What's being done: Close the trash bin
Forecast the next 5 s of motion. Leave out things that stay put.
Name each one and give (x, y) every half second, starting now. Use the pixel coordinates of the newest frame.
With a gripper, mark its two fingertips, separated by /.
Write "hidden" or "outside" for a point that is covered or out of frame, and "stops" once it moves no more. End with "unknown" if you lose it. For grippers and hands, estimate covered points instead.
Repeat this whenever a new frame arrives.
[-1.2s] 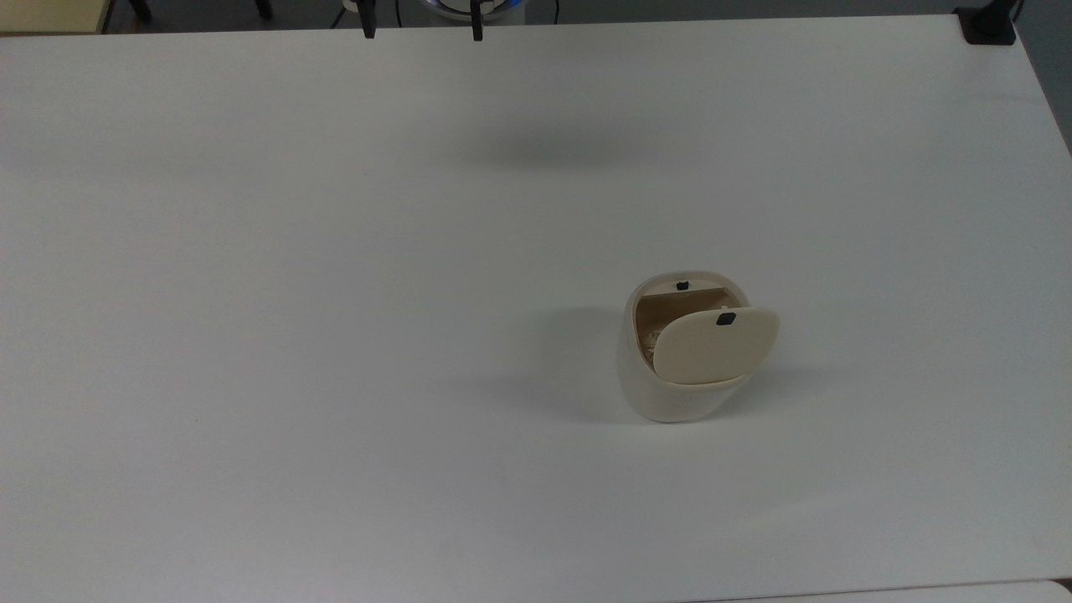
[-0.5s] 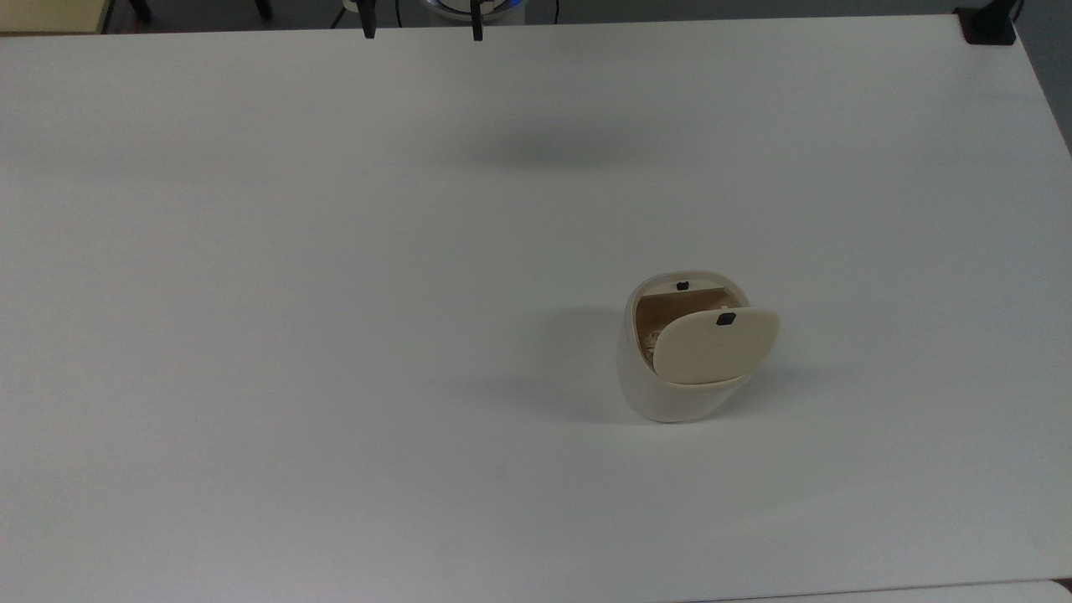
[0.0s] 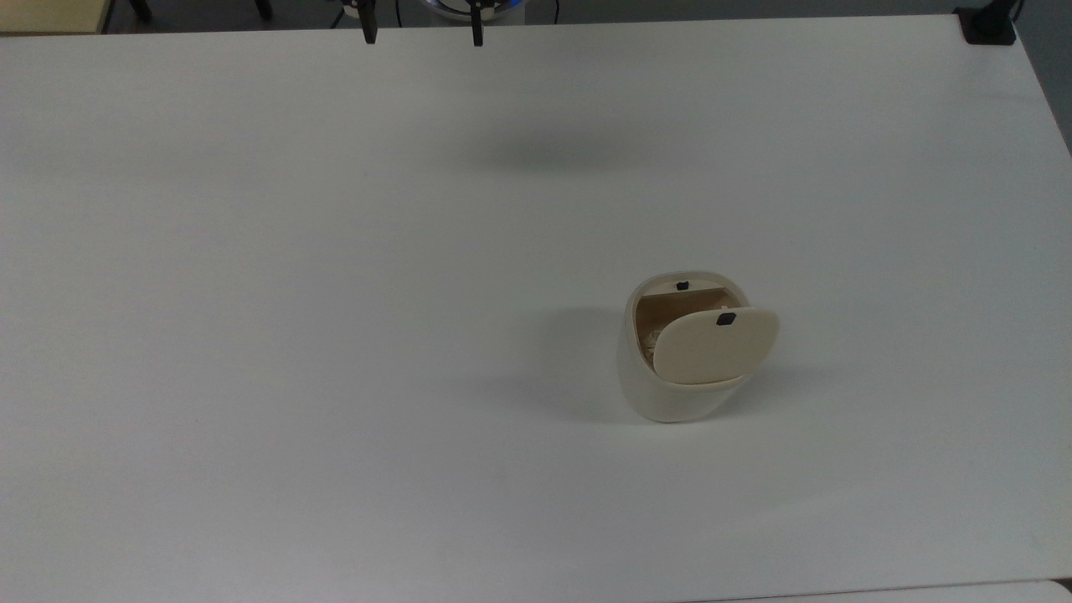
gripper: (377, 42)/(475, 44) (465, 114)/(558, 116) (614, 218)/(631, 222) (683, 279)/(684, 280) (711, 306)/(712, 306) (723, 333)/(723, 334) (741, 328)/(742, 328) (729, 327)/(730, 328) (704, 321)/(704, 321) (695, 299)/(696, 299) (697, 292)/(697, 293)

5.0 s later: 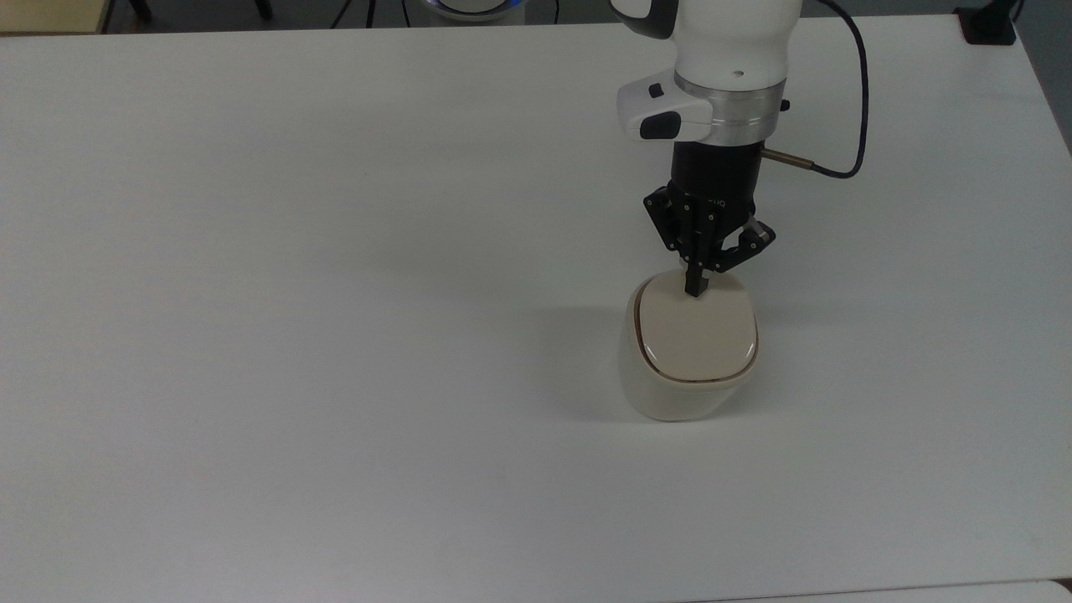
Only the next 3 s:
gripper: (696, 292)/(697, 293) (687, 293)/(688, 293) (680, 288)/(681, 289) (605, 158)/(606, 158) outside (402, 5)/(430, 5) (342, 25)/(441, 25)

